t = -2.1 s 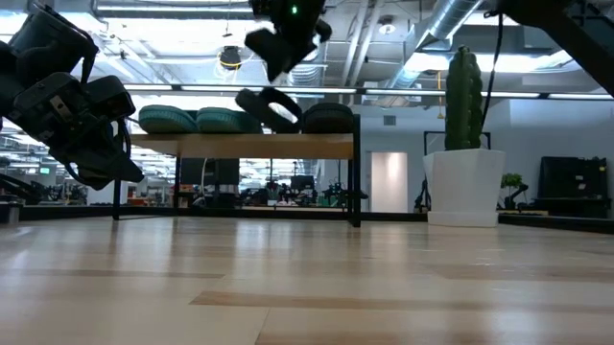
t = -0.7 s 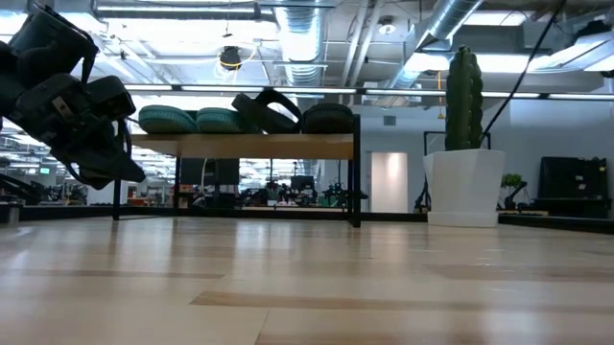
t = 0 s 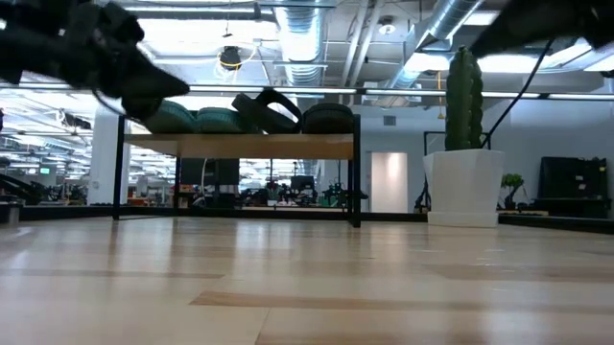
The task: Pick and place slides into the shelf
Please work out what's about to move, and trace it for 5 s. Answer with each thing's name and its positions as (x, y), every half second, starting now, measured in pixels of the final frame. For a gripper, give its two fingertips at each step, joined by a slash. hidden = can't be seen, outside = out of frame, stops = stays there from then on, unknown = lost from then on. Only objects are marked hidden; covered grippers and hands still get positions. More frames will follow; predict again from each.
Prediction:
robot's left gripper: (189, 89)/(189, 89) (179, 73)/(179, 73) (200, 67)/(200, 67) (223, 107)/(223, 107) (220, 112)/(220, 112) (202, 115)/(202, 115) (228, 109)/(228, 109) (225, 122)/(225, 122) (200, 128)/(200, 128) (202, 50)/(202, 50) (230, 6)/(230, 6)
robot's right gripper: (473, 55)/(473, 55) (481, 85)/(481, 85) (500, 125)/(500, 125) (510, 133)/(510, 133) stops

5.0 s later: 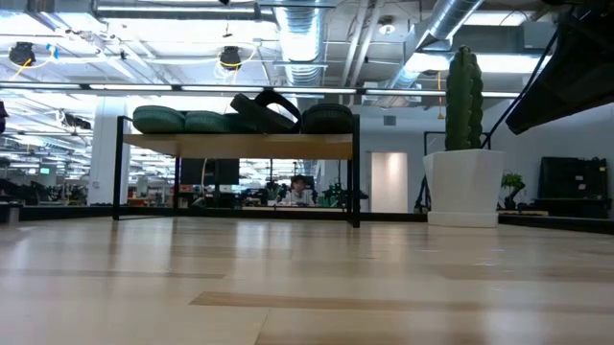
black slide sandal: (267, 112) (267, 112) (267, 112) (267, 112) (267, 112) (267, 112) (267, 112) (274, 110) (279, 109) stops
robot's left gripper: (230, 6)/(230, 6) (248, 70)/(248, 70) (244, 112)/(244, 112) (242, 125)/(242, 125) (244, 139)/(244, 139) (234, 138)/(234, 138) (231, 136)/(231, 136) (241, 133)/(241, 133) (244, 132)/(244, 132) (231, 121)/(231, 121) (222, 98)/(222, 98)
robot's right gripper: (511, 130)/(511, 130) (489, 153)/(489, 153) (490, 167)/(490, 167) (492, 166)/(492, 166) (498, 166)/(498, 166) (498, 166)/(498, 166) (498, 166)/(498, 166) (499, 166)/(499, 166) (504, 166)/(504, 166) stops

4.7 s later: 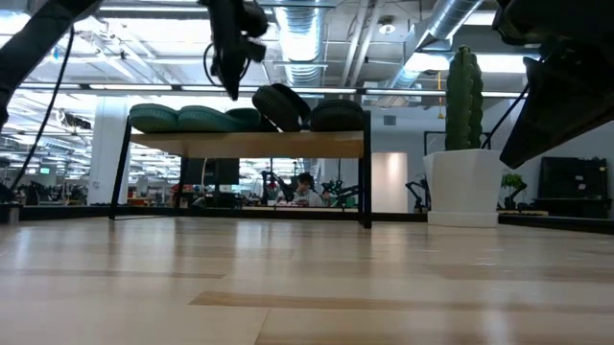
teal slide sandal: (160, 118) (160, 118) (160, 118) (160, 118) (155, 117) (146, 117) stops
teal slide sandal: (219, 119) (219, 119) (219, 119) (219, 119) (215, 118) (207, 118) stops
black slide sandal: (281, 108) (281, 108) (281, 108) (281, 108) (277, 108) (269, 108) stops
black slide sandal: (337, 116) (337, 116) (337, 116) (337, 116) (333, 116) (324, 116) stops
wooden shelf with black metal frame: (244, 160) (244, 160) (244, 160) (244, 160) (240, 160) (233, 160) stops
robot's left gripper: (236, 104)/(236, 104) (210, 113)/(210, 113) (200, 134)/(200, 134) (194, 131)/(194, 131) (194, 134)/(194, 134) (179, 123)/(179, 123) (191, 110)/(191, 110) (233, 108)/(233, 108) (240, 126)/(240, 126) (238, 136)/(238, 136) (234, 139)/(234, 139)

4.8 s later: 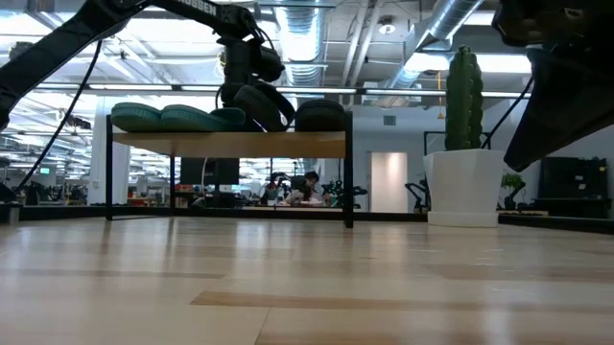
teal slide sandal: (143, 117) (143, 117) (143, 117) (143, 117) (143, 117) (143, 117) (143, 117) (151, 118) (158, 120) (153, 120) (150, 120)
teal slide sandal: (203, 119) (203, 119) (203, 119) (203, 119) (203, 119) (203, 119) (203, 119) (212, 121) (219, 123) (214, 123) (211, 123)
robot's left gripper: (236, 139)/(236, 139) (235, 139)/(235, 139) (233, 124)/(233, 124) (241, 105)/(241, 105) (183, 101)/(183, 101) (212, 126)/(212, 126) (235, 117)/(235, 117) (236, 136)/(236, 136) (233, 123)/(233, 123) (215, 117)/(215, 117) (202, 111)/(202, 111)
robot's right gripper: (511, 167)/(511, 167) (521, 164)/(521, 164) (521, 162)/(521, 162) (526, 164)/(526, 164) (540, 161)/(540, 161) (538, 159)/(538, 159) stops

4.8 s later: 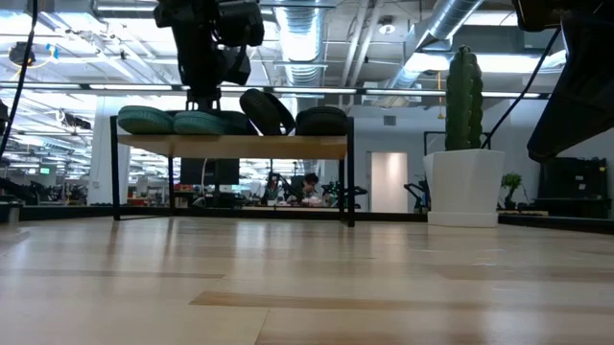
teal slide sandal: (150, 120) (150, 120) (150, 120) (154, 120) (162, 119) (170, 118) (176, 118) stops
teal slide sandal: (211, 123) (210, 122) (209, 122) (214, 121) (222, 121) (230, 120) (235, 119) stops
black slide sandal: (268, 112) (268, 112) (268, 112) (272, 112) (280, 111) (289, 109) (296, 108) stops
black slide sandal: (321, 122) (321, 122) (321, 122) (327, 121) (335, 120) (346, 119) (353, 118) stops
wooden shelf with black metal frame: (233, 162) (233, 162) (233, 162) (237, 162) (244, 161) (252, 161) (259, 161) stops
robot's left gripper: (210, 112)/(210, 112) (199, 92)/(199, 92) (231, 73)/(231, 73) (246, 100)/(246, 100) (252, 114)/(252, 114) (273, 112)/(273, 112) (266, 96)/(266, 96) outside outside outside outside
robot's right gripper: (536, 155)/(536, 155) (532, 156)/(532, 156) (516, 155)/(516, 155) (522, 153)/(522, 153) (521, 152)/(521, 152) (521, 151)/(521, 151) (447, 112)/(447, 112) (373, 84)/(373, 84) (347, 50)/(351, 46) (327, 83)/(343, 76) (308, 86)/(320, 81)

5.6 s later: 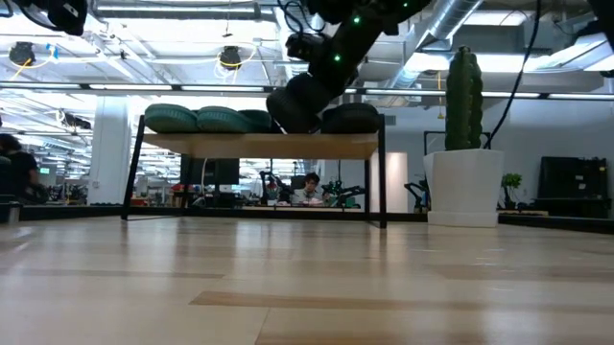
teal slide sandal: (175, 118) (176, 119) (177, 120) (177, 120) (177, 120) (178, 120) (182, 120) (186, 120) stops
robot's right gripper: (298, 121)/(308, 113) (306, 108)/(308, 106) (313, 98)/(313, 98) (298, 84)/(299, 83) (298, 97)/(305, 91) (294, 107)/(301, 102) (301, 105)/(301, 105) (313, 100)/(313, 100) (322, 95)/(322, 95) (317, 94)/(318, 93) (300, 72)/(307, 67)

